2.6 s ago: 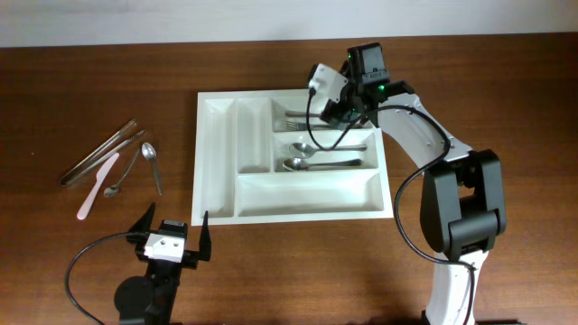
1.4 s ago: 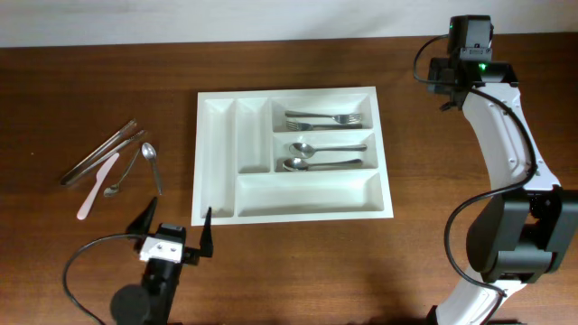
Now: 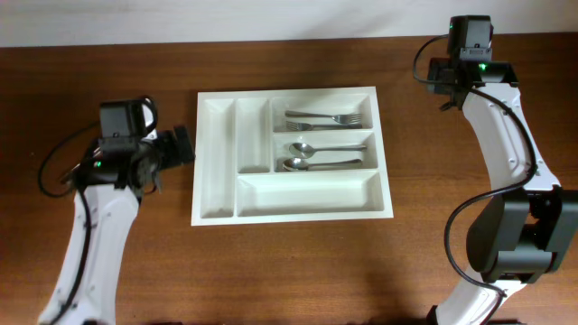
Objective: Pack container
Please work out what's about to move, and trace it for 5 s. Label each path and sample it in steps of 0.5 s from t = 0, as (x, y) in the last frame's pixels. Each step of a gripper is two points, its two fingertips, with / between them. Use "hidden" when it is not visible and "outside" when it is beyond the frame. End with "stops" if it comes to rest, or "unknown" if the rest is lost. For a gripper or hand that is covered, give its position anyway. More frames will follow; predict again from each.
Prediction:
metal teaspoon: (152, 165) (152, 165) (152, 165) (152, 165) (152, 165) hidden hidden hidden hidden (227, 155) (222, 153)
robot's left gripper: (143, 152)/(187, 139) (141, 155)/(180, 138) (137, 154)/(173, 136) (136, 161)/(165, 145) (140, 155)/(159, 144) (147, 152)/(153, 148) (149, 151)/(149, 151) (147, 119)/(148, 119) (202, 118)/(202, 117) (197, 132)/(219, 126) (172, 136)/(195, 128)

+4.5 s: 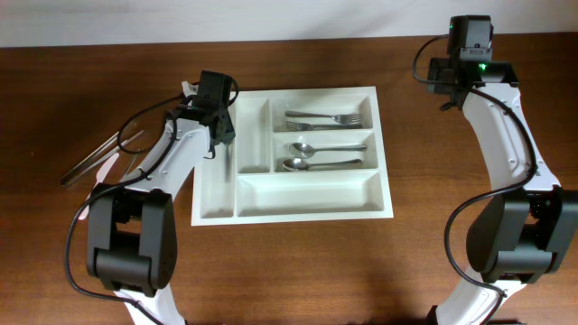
robot's left gripper: (197, 132)/(219, 126) (172, 136)/(195, 128) (128, 178)/(155, 170) (108, 193)/(133, 182) (127, 201)/(147, 186) (90, 200)/(105, 179) (103, 203)/(115, 183) (104, 201)/(117, 182) (103, 197)/(114, 179) (110, 193)/(115, 184) (116, 185)/(116, 185)

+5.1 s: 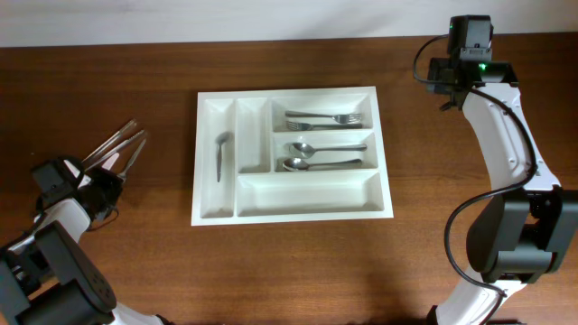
small round-bowled metal spoon: (127, 167) (132, 144) (147, 125) (197, 136) (203, 149) (209, 151) (215, 154) stops
robot's left gripper: (118, 182)/(118, 182) (120, 159)/(120, 159) (135, 146)/(135, 146) (186, 150)/(186, 150) (190, 160)/(190, 160) (198, 158)/(209, 154) (164, 131)/(190, 120) (72, 145)/(107, 132) (45, 177)/(80, 165) (53, 181)/(86, 170) (53, 170)/(86, 161)

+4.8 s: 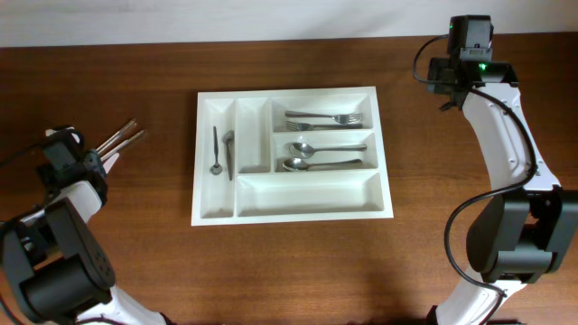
metal tongs: (101, 154) (101, 153) (98, 160) (107, 134) (117, 108) (177, 90) (294, 158) (310, 185) (308, 194) (307, 203) (307, 203)
pink plastic knife: (98, 186) (98, 186) (107, 193) (121, 195) (135, 197) (144, 199) stops
robot's left gripper: (48, 170)/(81, 160) (56, 171)/(88, 162) (84, 179)/(99, 173) (100, 170)/(100, 170) (102, 144)/(102, 144) (178, 102)/(178, 102) (283, 170)/(283, 170) (287, 186)/(287, 186) (295, 203)/(295, 203) (294, 178)/(303, 209) (283, 111)/(303, 145)

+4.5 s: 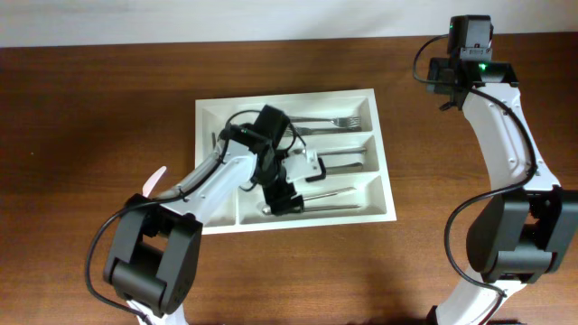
robot's left gripper: (294, 178)/(303, 209) (283, 111)/(303, 145) (167, 106)/(209, 113) (102, 134)/(145, 125) (120, 209)/(163, 200) (114, 183)/(160, 184) (104, 214)/(149, 210) (119, 224)/(153, 217) (124, 216)/(154, 209) (131, 215)/(151, 209) (134, 216)/(153, 210)

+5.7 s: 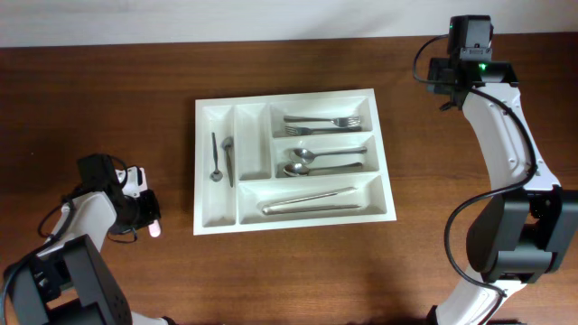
pink plastic knife: (148, 201) (156, 194) (156, 192) (155, 190) (155, 187) (155, 183) (155, 179) (163, 168) stops
robot's left gripper: (152, 216)/(153, 216) (157, 208)/(159, 207) (156, 204)/(158, 203) (155, 202)/(157, 201) (156, 199)/(158, 199) (155, 196)/(157, 195) (157, 191)/(158, 190) (163, 183)/(164, 182) (157, 186)/(157, 186) (154, 186)/(160, 182) (142, 181)/(155, 174)

